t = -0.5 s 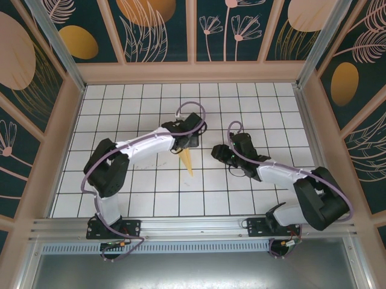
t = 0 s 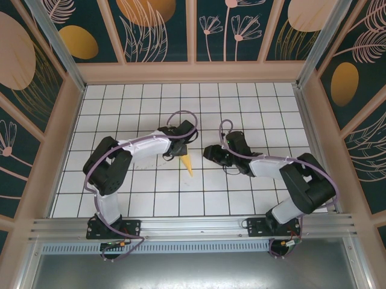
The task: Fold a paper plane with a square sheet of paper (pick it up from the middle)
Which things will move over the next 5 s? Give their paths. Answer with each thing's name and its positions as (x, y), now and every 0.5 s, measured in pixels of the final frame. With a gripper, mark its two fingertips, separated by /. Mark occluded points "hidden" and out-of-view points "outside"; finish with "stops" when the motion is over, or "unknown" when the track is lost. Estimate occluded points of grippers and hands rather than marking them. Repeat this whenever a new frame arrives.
yellow paper plane: (183, 154) (183, 154) (183, 154) (183, 154) (183, 154) (183, 154) (183, 154) (199, 140) (200, 142) stops
robot's left gripper: (170, 150)/(177, 150) (167, 150)/(170, 149) (168, 150)/(170, 150) (167, 151)/(170, 150) (167, 151)/(170, 150) (167, 151)/(170, 150) (168, 146)/(172, 145) (154, 138)/(159, 136) (149, 139)/(155, 136) (142, 136)/(150, 133) (106, 139)/(127, 129)
robot's right gripper: (204, 153)/(209, 155) (188, 151)/(194, 154) (182, 155)/(189, 156) (182, 156)/(190, 157) (182, 154)/(191, 155) (181, 159)/(186, 159) (184, 159)/(185, 159) (201, 141)/(201, 142) (201, 147)/(205, 147) (204, 125)/(217, 126) (272, 126)/(287, 133)

